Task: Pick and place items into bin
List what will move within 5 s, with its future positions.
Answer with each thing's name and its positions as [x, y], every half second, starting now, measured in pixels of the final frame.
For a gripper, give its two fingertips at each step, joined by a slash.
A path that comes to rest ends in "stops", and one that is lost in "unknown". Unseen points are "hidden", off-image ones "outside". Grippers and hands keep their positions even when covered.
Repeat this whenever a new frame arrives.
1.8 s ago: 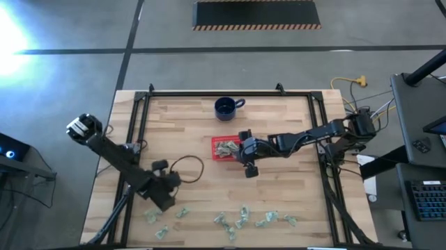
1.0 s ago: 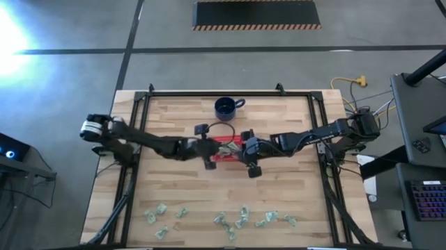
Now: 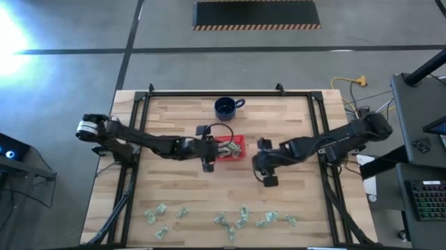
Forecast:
crumpled dollar bill: [291, 219] hidden hidden hidden hidden hidden hidden [256, 154] [240, 141] [235, 138] [233, 140]
robot's left gripper: [222, 143]/[222, 150] [220, 145]/[221, 152] [220, 146]/[221, 153] [220, 146]/[220, 153] [220, 146]/[220, 153] [220, 146]/[220, 153] [220, 145]/[220, 152] [210, 150]/[210, 158] [197, 166]/[197, 174] [192, 177]/[191, 185] [190, 182]/[190, 190]
robot's right gripper: [256, 170]/[255, 165] [273, 203]/[273, 197] [287, 217]/[287, 211] [288, 220]/[288, 214] [288, 222]/[289, 216] [288, 216]/[288, 216] [268, 184]/[268, 184] [257, 149]/[257, 149] [235, 141]/[235, 140] [233, 138]/[233, 138] [232, 142]/[232, 139]

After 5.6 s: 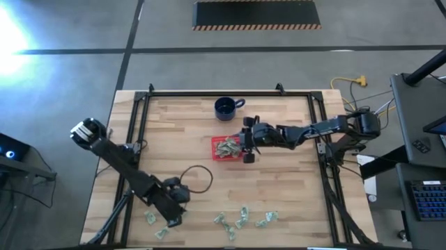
crumpled dollar bill: [183, 212] hidden hidden hidden hidden [230, 145] stops
robot's left gripper: [185, 203]/[186, 210] [180, 207]/[182, 214] [181, 208]/[182, 215] [184, 202]/[185, 202] [206, 153]/[206, 153] [225, 140]/[225, 140] [226, 141]/[226, 142] [227, 138]/[226, 146] [225, 138]/[224, 148] [222, 141]/[221, 150] [222, 142]/[221, 152]
robot's right gripper: [232, 144]/[232, 138] [232, 145]/[232, 139] [233, 145]/[233, 140] [233, 145]/[233, 140] [246, 154]/[246, 150] [262, 175]/[261, 170] [264, 181]/[264, 177] [265, 181]/[264, 177] [271, 198]/[271, 195] [270, 213]/[269, 210] [272, 222]/[270, 215]

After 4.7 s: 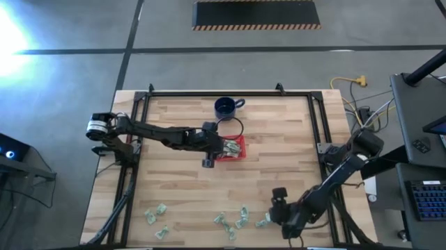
crumpled dollar bill: [272, 216] [272, 216] hidden [259, 183] [247, 163] [235, 151] [233, 150] stops
robot's left gripper: [222, 142]/[221, 151] [222, 142]/[221, 152] [220, 144]/[220, 153] [215, 153]/[214, 163] [195, 164]/[195, 175] [189, 178]/[189, 189] [183, 189]/[184, 200] [162, 199]/[166, 208] [160, 203]/[164, 212] [158, 205]/[162, 213] [163, 208]/[163, 208]
robot's right gripper: [271, 216]/[271, 212] [274, 221]/[273, 212] [275, 209]/[274, 206] [262, 186]/[262, 186] [246, 162]/[246, 162] [235, 148]/[235, 148] [233, 146]/[233, 140] [233, 155]/[232, 147] stops

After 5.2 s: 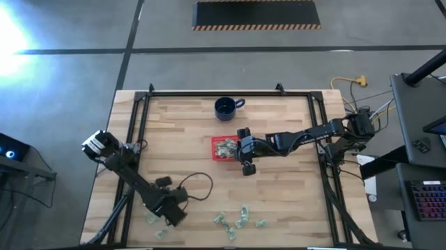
robot's left gripper: [173, 200]/[173, 200] [198, 158]/[198, 158] [223, 144]/[223, 145] [227, 141]/[227, 142] [222, 142]/[221, 148] [213, 153]/[212, 160] [212, 158]/[212, 165] stops
robot's right gripper: [233, 156]/[232, 151] [243, 159]/[242, 155] [253, 169]/[253, 165] [262, 173]/[262, 170] [261, 189]/[260, 185] [263, 217]/[261, 213] [261, 226]/[260, 222] [261, 228]/[260, 220] [263, 225]/[262, 218] [262, 220]/[262, 219] [253, 194]/[253, 194]

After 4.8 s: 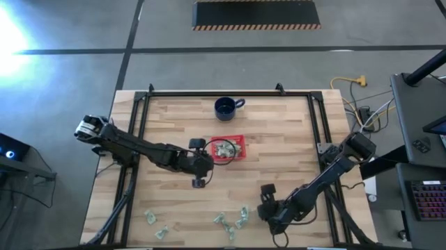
crumpled dollar bill: hidden [241, 170] [231, 145] stops
robot's left gripper: [212, 159]/[212, 166] [207, 164]/[207, 171] [205, 167]/[204, 174] [204, 167]/[204, 174] [178, 178]/[180, 185] [158, 201]/[161, 207] [150, 209]/[151, 216] [150, 211]/[149, 218] [151, 213]/[150, 219] [150, 212]/[150, 212] [179, 179]/[179, 180]
robot's right gripper: [259, 209]/[259, 209] [244, 170]/[244, 170] [234, 145]/[234, 145] [234, 144]/[235, 141] [235, 160]/[235, 154] [241, 176]/[240, 171] [254, 196]/[252, 191] [255, 201]/[254, 198] stops

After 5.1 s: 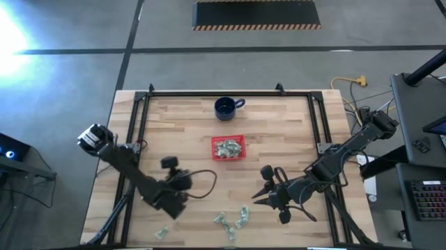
robot's left gripper: [188, 170]/[188, 170] [218, 143]/[218, 144] [221, 142]/[221, 142] [219, 139]/[219, 144] [204, 150]/[204, 155] [192, 171]/[191, 177] [191, 176]/[191, 182] stops
robot's right gripper: [254, 202]/[253, 198] [254, 202]/[253, 198] [256, 203]/[254, 200] [258, 205]/[257, 202] [259, 207]/[258, 203] [253, 213]/[251, 208] [246, 215]/[243, 208] [246, 213]/[244, 206] [245, 214]/[242, 206] [244, 214]/[241, 205] [242, 212]/[239, 203]

